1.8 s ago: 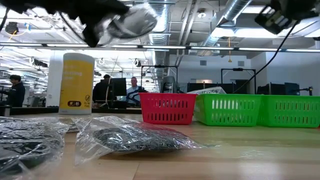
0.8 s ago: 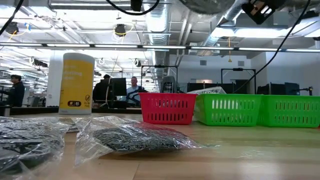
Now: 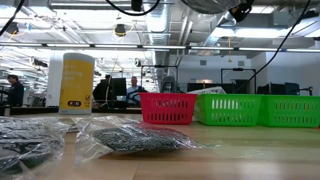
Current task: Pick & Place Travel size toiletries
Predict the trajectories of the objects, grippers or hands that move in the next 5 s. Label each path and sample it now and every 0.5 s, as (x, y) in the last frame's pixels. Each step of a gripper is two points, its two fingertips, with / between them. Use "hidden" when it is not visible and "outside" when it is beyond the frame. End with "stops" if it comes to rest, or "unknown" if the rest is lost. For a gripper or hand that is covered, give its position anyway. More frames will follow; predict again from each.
black round item in clear plastic bag: (210, 1) (220, 8) (222, 4) (231, 13) (246, 34) (262, 59) (270, 75) (274, 84) (274, 87) (273, 90) (272, 93)
robot's right gripper: outside outside/(215, 1) outside (229, 3)/(228, 5) (256, 41)/(255, 42) (269, 64)/(269, 64) (270, 69)/(270, 69) (277, 84)/(276, 84) (272, 86)/(272, 86) (271, 87)/(271, 87) (269, 96)/(269, 96)

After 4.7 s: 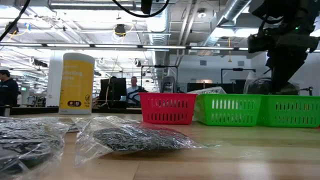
black round item in clear plastic bag: (273, 92) (271, 93) (269, 96) (269, 97) (267, 103) stops
black round item in clear plastic bag: (138, 138) (138, 138) (138, 138) (138, 138) (138, 138) (138, 138) (138, 138) (148, 138) (155, 139) (156, 142) (155, 143)
robot's left gripper: outside outside outside outside outside (139, 40)/(140, 29) (114, 98)/(115, 92) (110, 117)/(113, 112) (113, 137)/(115, 133) (127, 96)/(128, 92) (101, 136)/(103, 130)
robot's right gripper: (272, 93)/(271, 93) (269, 96)/(268, 96) (267, 96)/(265, 95) (262, 78)/(258, 79) (267, 42)/(257, 52) (279, 26)/(266, 38) (279, 26)/(266, 38) (278, 27)/(266, 38) (278, 27)/(266, 38) (278, 27)/(267, 37) (281, 26)/(269, 37)

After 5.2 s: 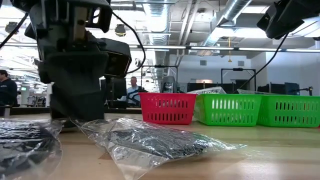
black round item in clear plastic bag: (155, 143) (149, 143) (163, 124) hidden hidden hidden hidden hidden hidden hidden hidden
robot's left gripper: (93, 136)/(95, 129) (73, 138)/(74, 134) (92, 113)/(92, 113) outside outside outside outside outside outside outside outside
robot's right gripper: (281, 26)/(269, 37) (281, 26)/(269, 37) (281, 26)/(269, 37) (279, 25)/(268, 35) outside/(252, 0) outside outside outside outside outside outside

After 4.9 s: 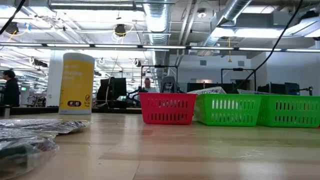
black round item in clear plastic bag: hidden hidden hidden (264, 72) (269, 77) (273, 82) (273, 83) (272, 87) (268, 93) (266, 99) (266, 99)
robot's right gripper: outside (255, 7)/(253, 9) (263, 52)/(262, 53) (265, 68)/(264, 68) (271, 78)/(271, 78) (273, 79)/(273, 79) (275, 80)/(275, 80) (277, 85)/(277, 85) (278, 77)/(275, 79) (276, 68)/(269, 73) (286, 52)/(275, 61)

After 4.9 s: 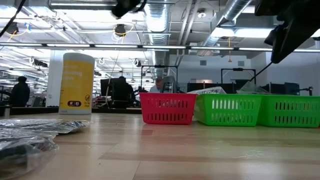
black round item in clear plastic bag: (44, 125) (44, 125) (43, 125) (42, 125) (41, 125) (38, 124) (39, 119) (57, 101) (103, 65) (155, 30) (179, 15)
robot's left gripper: outside (88, 80)/(84, 69) (83, 108)/(80, 102) (89, 109)/(87, 104) (76, 126)/(73, 122) (71, 130)/(68, 127) (69, 129)/(69, 129) (94, 102)/(94, 102) (148, 32)/(148, 32) outside outside
robot's right gripper: (283, 56)/(273, 63) (288, 43)/(276, 54) (285, 40)/(273, 52) (285, 40)/(273, 51) (285, 40)/(273, 51) (285, 40)/(273, 51) (285, 40)/(273, 51) (284, 39)/(273, 50) (276, 23)/(264, 38) outside/(243, 11) outside/(216, 15)

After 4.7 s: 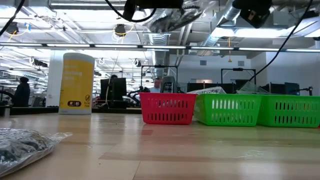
black round item in clear plastic bag: (176, 16) (180, 14) (184, 12) (183, 10) (190, 13) (221, 35) (255, 63) (271, 78) (278, 87) (273, 88) (269, 89)
robot's left gripper: (182, 3)/(182, 3) outside outside outside outside (184, 2)/outside stops
robot's right gripper: outside/(233, 5) (209, 1)/(206, 18) (195, 3)/(193, 19) (194, 7)/(193, 9) (199, 11)/(198, 13) (233, 35)/(232, 36) (263, 58)/(263, 59) (281, 76)/(281, 76) (283, 87)/(283, 87) (278, 90)/(278, 89) (276, 90)/(274, 89)

